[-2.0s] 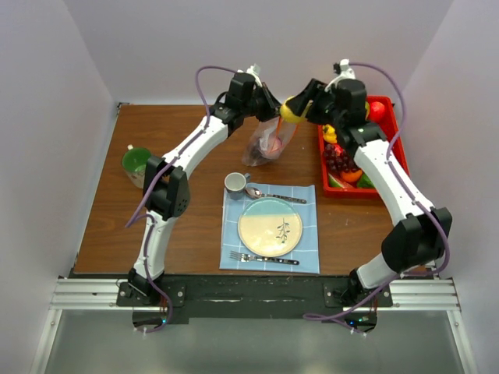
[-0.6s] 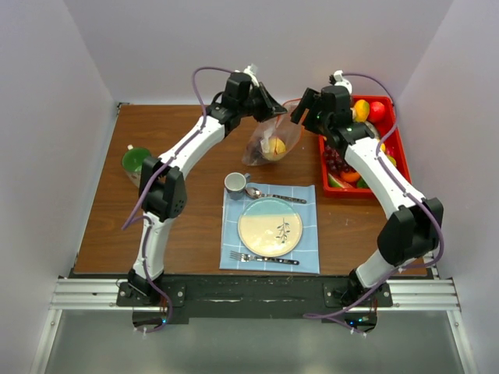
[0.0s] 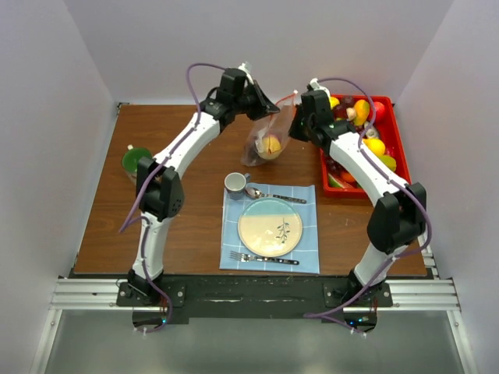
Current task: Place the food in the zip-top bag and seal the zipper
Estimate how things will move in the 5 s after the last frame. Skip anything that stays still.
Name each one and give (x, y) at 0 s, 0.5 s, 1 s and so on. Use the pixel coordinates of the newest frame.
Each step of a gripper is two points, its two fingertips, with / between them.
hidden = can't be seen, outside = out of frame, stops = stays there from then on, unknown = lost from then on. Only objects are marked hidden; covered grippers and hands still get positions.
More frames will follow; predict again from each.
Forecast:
clear zip-top bag with orange zipper: (270, 134) (267, 130) (257, 128) (256, 128) (257, 130) stops
round yellow fruit: (270, 146) (262, 133) (249, 134) (249, 134) (253, 134) stops
large bunch of red grapes: (339, 159) (339, 159) (339, 159) (339, 159) (339, 159) (339, 159) (339, 159) (339, 159) (331, 140) (315, 108) (301, 94)
purple onion: hidden (278, 122) (260, 126) hidden hidden hidden hidden hidden hidden hidden hidden
dark purple fruit: (253, 153) (281, 146) (259, 153) (249, 151) (242, 148) (236, 144) stops
robot's left gripper: (277, 109)/(277, 109) (240, 119)/(240, 119) (242, 108)/(242, 108) (257, 100)/(257, 100) (273, 117)/(273, 117) stops
robot's right gripper: (292, 131)/(292, 131) (264, 104)/(264, 104) (275, 110)/(275, 110) (282, 126)/(305, 127) (328, 143)/(351, 157) (337, 153)/(349, 177) (338, 155)/(343, 179) (340, 160)/(341, 165) (350, 150)/(351, 154) (344, 121)/(345, 124) (280, 98)/(283, 101)

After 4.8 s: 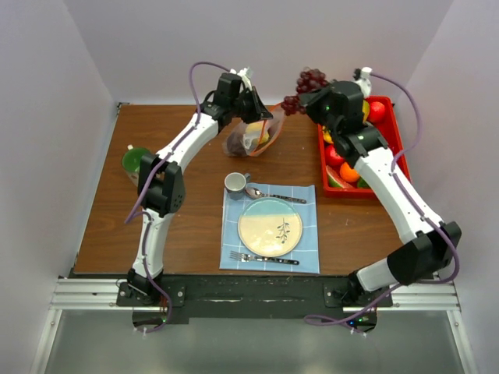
clear zip-top bag with orange zipper: (256, 132) (253, 133) (251, 134) (251, 134) (253, 133) (254, 135) (255, 138) (256, 137) (256, 135) (264, 137) (276, 143)
round yellow fruit: (257, 133) (256, 135) (254, 137) (254, 139) (255, 140) (258, 142) (263, 146) (265, 142) (266, 136) (273, 138) (284, 146)
large bunch of red grapes: (306, 90) (295, 97) (284, 104) (284, 109) (287, 115) (285, 121) (281, 129) hidden hidden hidden (281, 116)
dark purple fruit: (235, 144) (234, 145) (233, 146) (232, 146) (232, 146) (235, 148) (238, 151) (241, 148) (243, 143) (253, 149) (269, 161)
robot's left gripper: (271, 117)/(271, 117) (266, 110)/(266, 110) (268, 110)/(268, 110) (268, 110)/(268, 110) (268, 112)/(268, 112) (275, 114)/(275, 114) (272, 112)/(272, 112) (276, 109)/(276, 109) (277, 104)/(277, 104) stops
robot's right gripper: (303, 97)/(305, 99) (276, 112)/(278, 114) (280, 113)/(283, 115) (283, 116)/(286, 118) (287, 119)/(290, 120) (282, 108)/(285, 110) (283, 133)/(286, 135) (274, 127)/(277, 128) (264, 133)/(268, 133) (278, 129)/(282, 129) (276, 122)/(280, 121)

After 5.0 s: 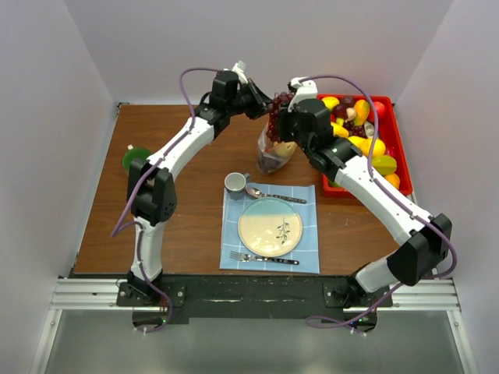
clear zip-top bag with orange zipper: (276, 143) (266, 136) (265, 134) (267, 135) (265, 135) (264, 145) (248, 141) (231, 135) (245, 137) (284, 145) (300, 149)
round yellow fruit: (285, 146) (274, 138) (272, 135) hidden hidden hidden hidden hidden hidden (315, 150) (313, 150)
large bunch of red grapes: (281, 116) (279, 128) (280, 133) (275, 141) (275, 137) (271, 141) (256, 141) (240, 140) (247, 133) (272, 118) (281, 110)
purple onion: hidden hidden (274, 119) hidden hidden hidden hidden (225, 114) (225, 114) hidden hidden
dark purple fruit: (269, 161) (255, 151) (254, 149) (258, 150) (256, 147) (253, 154) (239, 150) (225, 144) (241, 149) (286, 161) (306, 168)
robot's left gripper: (279, 106)/(279, 106) (277, 104)/(277, 104) (279, 107)/(279, 107) (281, 106)/(281, 106) (281, 104)/(281, 104) (271, 120)/(271, 120) (250, 117)/(250, 117) (234, 122)/(234, 122) (242, 109)/(242, 109) (304, 100)/(304, 100) (274, 133)/(274, 133)
robot's right gripper: (277, 122)/(280, 121) (270, 135)/(273, 135) (281, 123)/(285, 123) (275, 129)/(278, 129) (275, 125)/(282, 126) (275, 127)/(277, 128) (253, 131)/(255, 131) (239, 136)/(241, 136) (243, 132)/(243, 132) (308, 85)/(309, 86) (288, 137)/(288, 137)

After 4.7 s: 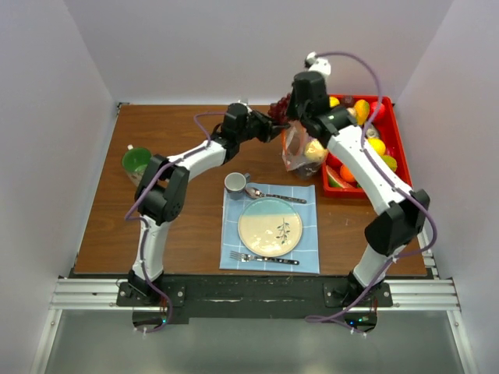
clear zip-top bag with orange zipper: (302, 149) (298, 149) (293, 149) (261, 119) (288, 141) (273, 144) (275, 144) (272, 144) (271, 141) (274, 141) (276, 143)
round yellow fruit: (315, 150) (312, 149) (309, 147) (266, 126) (297, 144) (280, 151) (283, 152) (280, 154) (278, 154) (281, 155) (283, 157)
large bunch of red grapes: (284, 111) (279, 109) (274, 108) (289, 97) (276, 104) (279, 114) (275, 105) (266, 109) (261, 124) (264, 136) (270, 144)
purple onion: hidden hidden (301, 136) hidden (287, 138) (274, 139) (280, 137) hidden hidden hidden (292, 139)
dark purple fruit: (307, 168) (306, 168) (304, 169) (243, 132) (287, 167) (265, 164) (266, 163) (262, 165) (258, 164) hidden hidden
robot's left gripper: (288, 125)/(288, 125) (274, 134)/(274, 134) (276, 120)/(276, 120) (282, 92)/(282, 92) (280, 104)/(280, 104) (281, 113)/(281, 113) (282, 114)/(282, 114) (280, 112)/(280, 112) (276, 114)/(276, 114) (281, 118)/(281, 118) (280, 121)/(280, 121)
robot's right gripper: (293, 105)/(293, 105) (288, 123)/(288, 123) (283, 105)/(283, 105) (299, 94)/(299, 94) (282, 103)/(282, 103) (284, 112)/(285, 112) (289, 101)/(289, 101) (264, 113)/(264, 113) (264, 129)/(264, 129) (269, 141)/(269, 141) (277, 148)/(277, 148)

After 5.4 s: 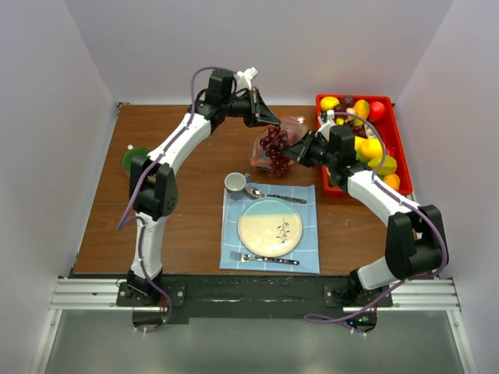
clear zip-top bag with orange zipper: (278, 144) (278, 146) (276, 151) (276, 151) (277, 150) (289, 152) (298, 154) (293, 153) (287, 153) (288, 150) (287, 148)
round yellow fruit: (285, 156) (288, 155) (286, 159) (282, 158) (280, 151) hidden hidden (301, 151) (300, 151) (305, 149) (306, 148)
large bunch of red grapes: (276, 149) (283, 143) (286, 146) (291, 145) (297, 145) hidden hidden (295, 144) (287, 144) stops
dark purple fruit: hidden (267, 162) (264, 161) (261, 161) (264, 162) (279, 164) (288, 167) stops
robot's left gripper: (280, 122)/(280, 122) (279, 125)/(279, 125) (287, 131)/(287, 131) (287, 132)/(287, 132) (296, 124)/(296, 124) (304, 118)/(304, 118) (310, 117)/(310, 117) (286, 129)/(286, 129) (276, 134)/(276, 134) (274, 139)/(274, 139) (273, 141)/(273, 141)
robot's right gripper: (283, 153)/(283, 153) (292, 141)/(292, 141) (287, 133)/(288, 133) (289, 132)/(289, 132) (299, 131)/(299, 131) (303, 136)/(303, 136) (309, 123)/(309, 123) (287, 137)/(287, 137) (274, 137)/(283, 138) (269, 123)/(285, 125) (306, 136)/(310, 136)

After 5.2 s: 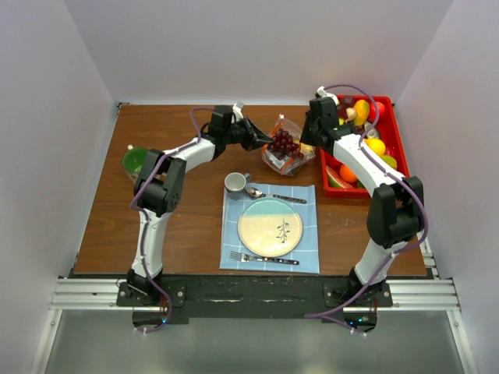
clear zip-top bag with orange zipper: (287, 147) (286, 147) (286, 149) (286, 150) (288, 148) (265, 128) (253, 128) (263, 142) (275, 141) stops
round yellow fruit: (306, 147) (306, 150) hidden hidden (306, 154) (276, 137) (261, 136) (272, 149) (281, 152) (285, 154) (285, 154)
large bunch of red grapes: (285, 144) (284, 145) (283, 146) (281, 146) (280, 146) (260, 128) (251, 127) (263, 142) (275, 145) stops
purple onion: hidden hidden hidden hidden hidden hidden (257, 116) hidden (283, 137) stops
dark purple fruit: (286, 164) (286, 164) (286, 166) (288, 169) (290, 173) (257, 153) (240, 149) (250, 159) (258, 160) stops
robot's left gripper: (273, 141)/(273, 141) (273, 141)/(273, 141) (273, 141)/(273, 141) (270, 146)/(270, 146) (269, 134)/(269, 134) (261, 102)/(261, 102) (251, 99)/(251, 99) (271, 121)/(271, 121) (287, 115)/(287, 115) stops
robot's right gripper: (303, 138)/(307, 138) (296, 144)/(300, 144) (297, 149)/(299, 150) (302, 158)/(302, 158) (299, 136)/(299, 136) (285, 124)/(285, 124) (269, 127)/(269, 127) (284, 123)/(301, 124) (335, 146)/(351, 151) (338, 141)/(357, 149) (373, 135)/(392, 152)

